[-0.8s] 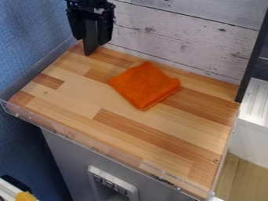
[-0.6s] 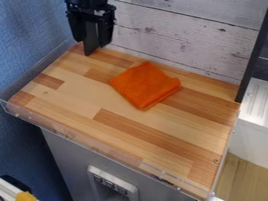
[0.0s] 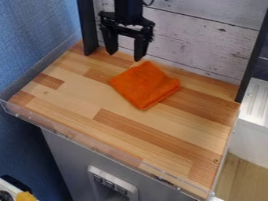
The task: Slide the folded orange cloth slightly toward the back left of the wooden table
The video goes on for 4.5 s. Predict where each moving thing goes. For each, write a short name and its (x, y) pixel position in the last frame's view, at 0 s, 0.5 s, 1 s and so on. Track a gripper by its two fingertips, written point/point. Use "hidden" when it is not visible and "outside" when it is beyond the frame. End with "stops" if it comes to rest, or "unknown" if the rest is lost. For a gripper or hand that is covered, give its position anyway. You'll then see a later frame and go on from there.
folded orange cloth: (144, 85) (144, 85) (144, 85) (144, 85) (145, 85) (145, 85) (141, 81) (136, 76) stops
black robot gripper: (111, 54)/(137, 61) (131, 64)/(155, 71) (143, 72)/(154, 75) (146, 87)/(150, 89) (145, 94)/(149, 96) (145, 96)/(149, 97) (139, 90)/(143, 92) (132, 84)/(136, 85) (122, 71)/(131, 74) (112, 60)/(128, 65)

